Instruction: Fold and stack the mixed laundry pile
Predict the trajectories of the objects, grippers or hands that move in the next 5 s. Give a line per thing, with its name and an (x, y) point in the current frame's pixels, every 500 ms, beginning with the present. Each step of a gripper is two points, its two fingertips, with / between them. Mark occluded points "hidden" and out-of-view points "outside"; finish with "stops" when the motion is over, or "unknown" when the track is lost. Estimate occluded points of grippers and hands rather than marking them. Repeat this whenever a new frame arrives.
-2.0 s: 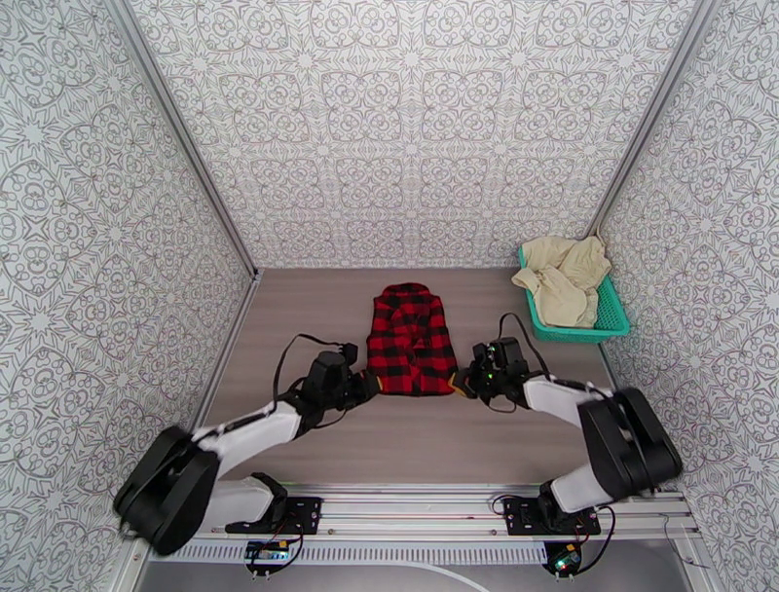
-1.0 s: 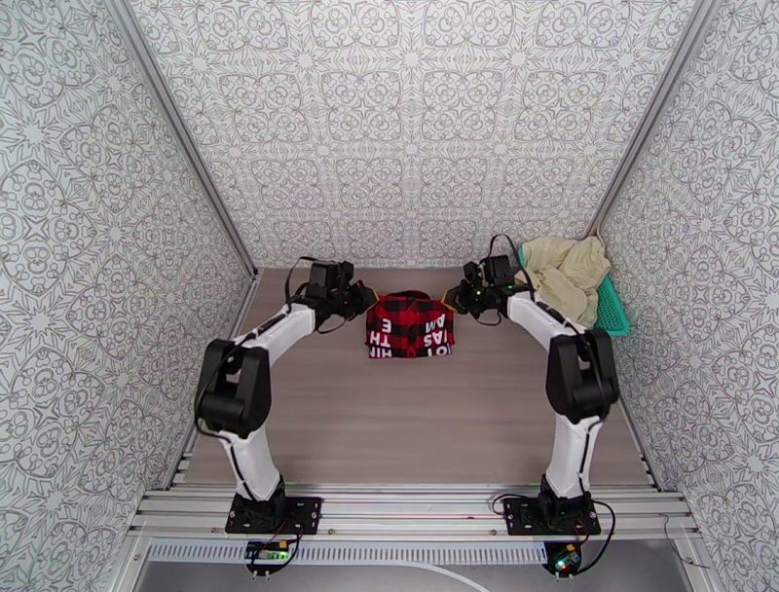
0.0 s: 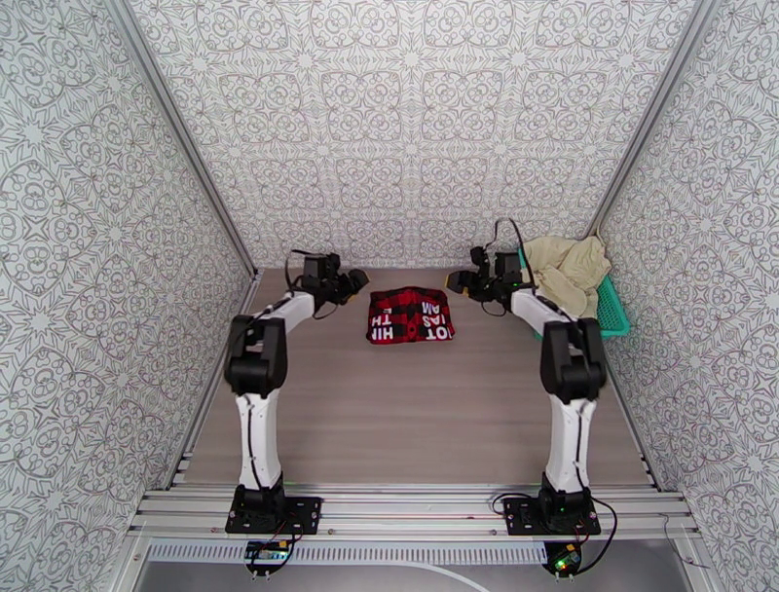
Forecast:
red and black plaid shirt: (410, 315) (410, 315) (409, 314) (409, 313) (408, 316) (408, 320) (371, 316) (335, 312) (369, 339) (389, 356) (390, 354)
left gripper: (368, 279)/(358, 295) (358, 301)/(348, 318) (352, 319)/(340, 338) (360, 319)/(345, 346) (374, 321)/(365, 339) (388, 323)/(385, 331) (359, 306)/(357, 313) (330, 290)/(329, 295) (408, 334)/(405, 342) (417, 353)/(413, 362) (363, 341)/(362, 348)
right gripper: (446, 283)/(461, 296) (414, 309)/(419, 331) (390, 329)/(387, 356) (392, 326)/(390, 349) (391, 331)/(387, 349) (389, 335)/(383, 348) (385, 335)/(382, 345) (380, 335)/(381, 341) (432, 343)/(433, 350) (443, 351)/(444, 358) (416, 351)/(417, 357)

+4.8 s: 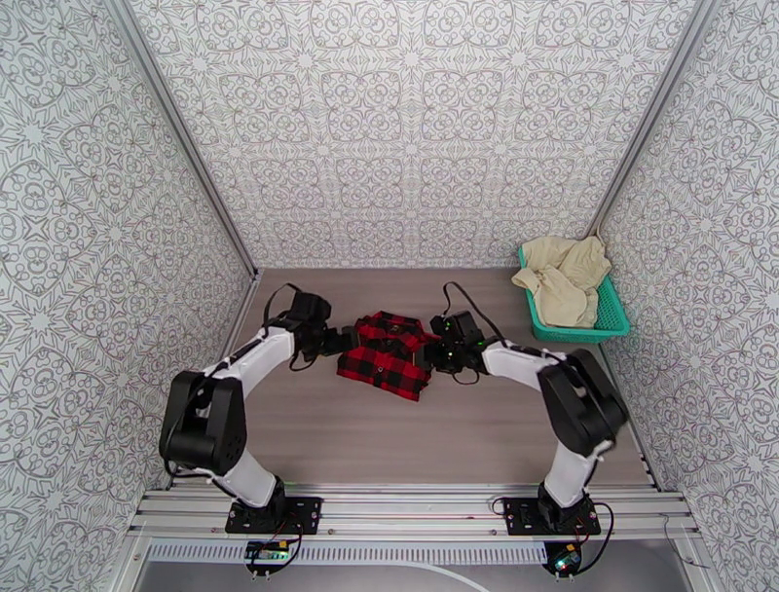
red and black plaid shirt: (389, 356) (391, 351) (388, 346) (325, 315) (276, 301) (265, 301) stops
beige drawstring shorts: (564, 279) (564, 279) (564, 279) (564, 279) (564, 279) (564, 279) (561, 277) (525, 294) (448, 340) (370, 386) (370, 386)
left gripper: (359, 341)/(358, 348) (369, 341)/(368, 347) (363, 335)/(362, 340) (305, 303)/(303, 308) (264, 287)/(262, 292) (280, 269)/(278, 276) (335, 271)/(334, 279) (379, 314)/(377, 322) (391, 334)/(389, 343) (404, 355)/(401, 364) (445, 422)/(438, 430)
right gripper: (414, 356)/(415, 362) (420, 345)/(421, 351) (464, 312)/(465, 319) (513, 283)/(515, 290) (545, 272)/(552, 282) (560, 286)/(574, 301) (551, 281)/(562, 293) (528, 278)/(531, 284) (488, 305)/(490, 312) (448, 333)/(449, 340) (450, 351)/(457, 362)

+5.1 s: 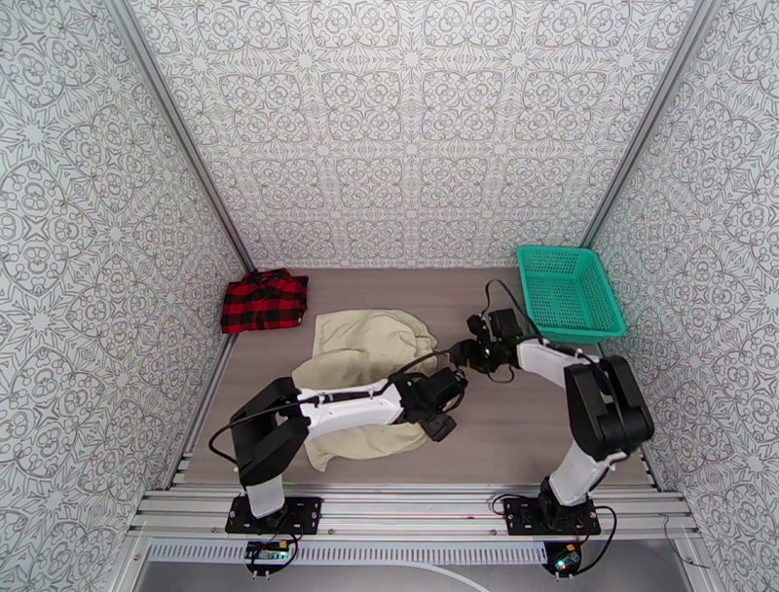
beige drawstring shorts: (370, 386) (370, 386) (370, 384) (374, 367) (403, 350) (434, 334) (413, 310) (410, 327) (414, 343) stops
left gripper: (450, 431)/(443, 438) (384, 445)/(380, 454) (355, 452)/(344, 464) (343, 444)/(341, 450) (356, 376)/(355, 381) (322, 283)/(322, 289) (300, 266)/(302, 272) (294, 258)/(296, 263) (338, 247)/(338, 252) (366, 305)/(366, 310) (383, 352)/(382, 359)
right gripper: (450, 353)/(458, 365) (440, 394)/(461, 410) (438, 393)/(451, 404) (448, 356)/(449, 361) (472, 326)/(472, 332) (513, 284)/(513, 290) (513, 277)/(513, 283) (528, 281)/(529, 287) (469, 266)/(471, 271) (455, 298)/(456, 303) (471, 326)/(472, 331)

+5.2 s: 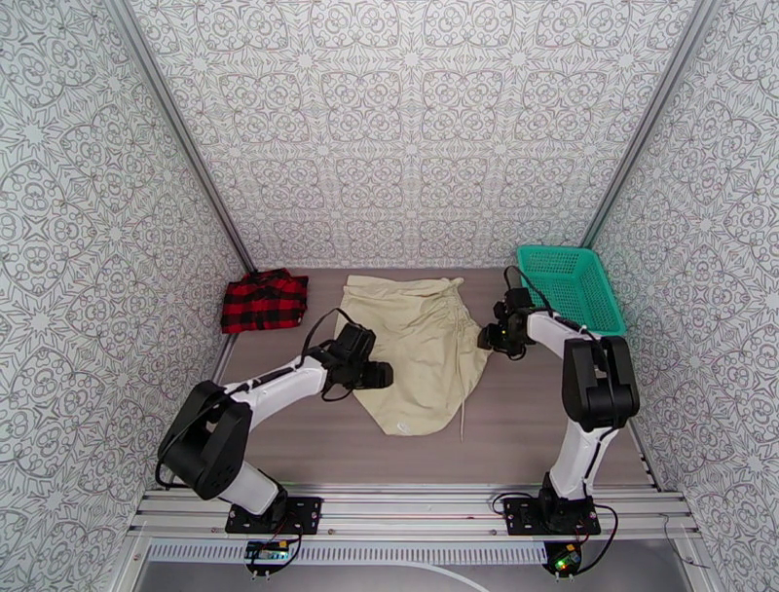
beige drawstring shorts: (411, 348) (420, 356) (422, 360) (422, 361) (425, 354) (423, 353) (420, 354) (420, 354) (422, 355) (428, 354) (429, 339)
left gripper: (391, 374)/(389, 381) (378, 362)/(377, 368) (365, 378)/(364, 385) (371, 397)/(368, 405) (381, 379)/(379, 387) (373, 379)/(372, 387) (369, 402)/(357, 415) (375, 422)/(346, 442) (370, 423)/(361, 432) (363, 405)/(361, 410) (366, 340)/(364, 345)
right gripper: (478, 339)/(480, 345) (489, 373)/(490, 379) (485, 347)/(486, 353) (470, 314)/(471, 320) (467, 299)/(468, 305) (474, 326)/(477, 333) (482, 359)/(492, 371) (487, 382)/(508, 402) (496, 391)/(503, 399) (503, 394)/(506, 399) (502, 359)/(505, 363)

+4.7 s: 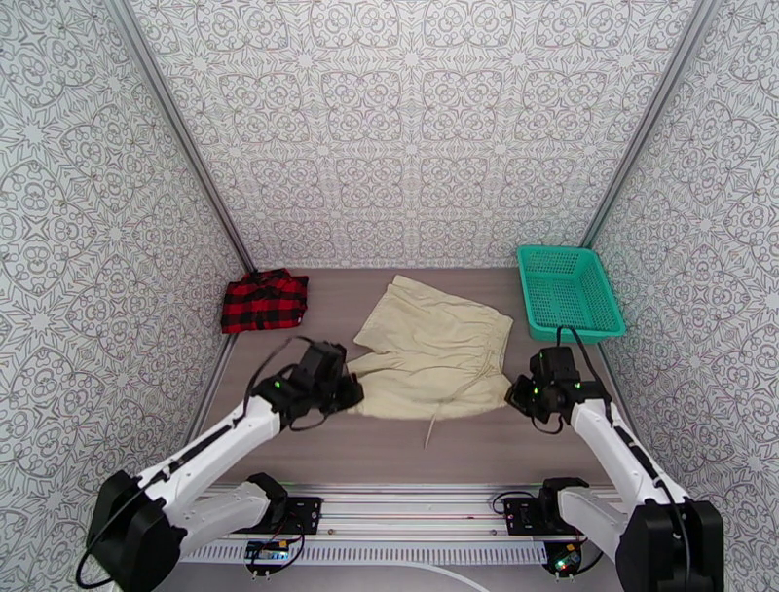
beige drawstring shorts: (431, 353) (428, 329) (428, 311) (433, 315) (433, 315) (433, 315) (433, 314) (435, 313) (436, 315) (433, 333) (430, 354)
left gripper: (362, 393)/(359, 400) (369, 305)/(368, 309) (380, 263)/(379, 268) (382, 272)/(371, 286) (392, 282)/(386, 291) (403, 296)/(400, 302) (402, 286)/(400, 291) (397, 285)/(394, 293) (391, 318)/(389, 325) (390, 327)/(389, 334) (391, 330)/(389, 336)
right gripper: (505, 396)/(508, 401) (500, 334)/(503, 339) (499, 305)/(502, 309) (492, 301)/(504, 317) (479, 301)/(491, 313) (464, 298)/(471, 306) (467, 292)/(471, 299) (477, 297)/(485, 307) (485, 329)/(490, 335) (485, 340)/(489, 346) (483, 347)/(487, 353)

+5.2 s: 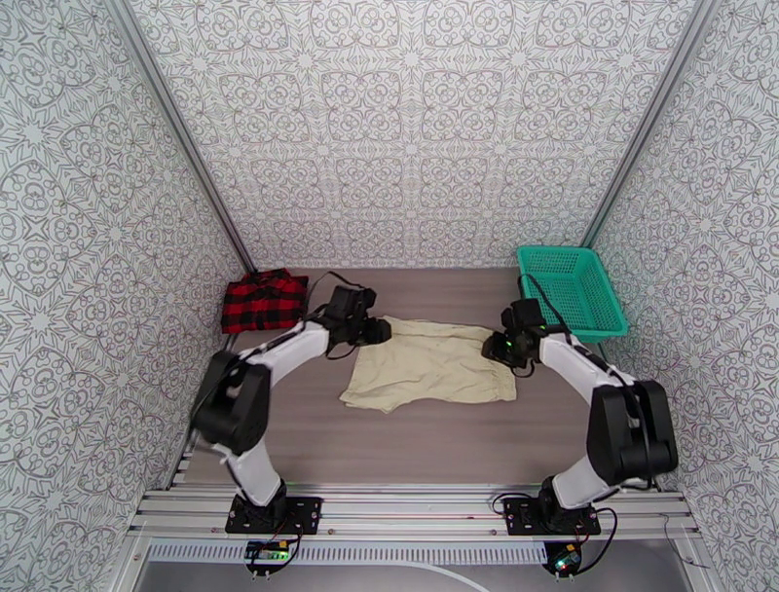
beige drawstring shorts: (428, 363) (427, 362) (426, 361) (425, 360) (425, 359) (417, 357) (408, 356) (405, 356) (405, 356) (407, 359) (411, 368)
left gripper: (391, 331)/(389, 337) (396, 318)/(395, 325) (401, 305)/(400, 312) (426, 320)/(423, 327) (481, 378)/(474, 382) (488, 398)/(480, 401) (471, 392)/(463, 396) (465, 390)/(458, 394) (464, 391)/(456, 396) (455, 389)/(447, 395) (422, 356)/(420, 364)
right gripper: (482, 350)/(486, 356) (485, 354)/(496, 364) (488, 359)/(506, 373) (497, 366)/(519, 384) (517, 375)/(537, 400) (520, 376)/(540, 410) (505, 364)/(515, 399) (490, 355)/(493, 388) (481, 352)/(485, 383) (481, 358)/(486, 367) (486, 358)/(488, 363)

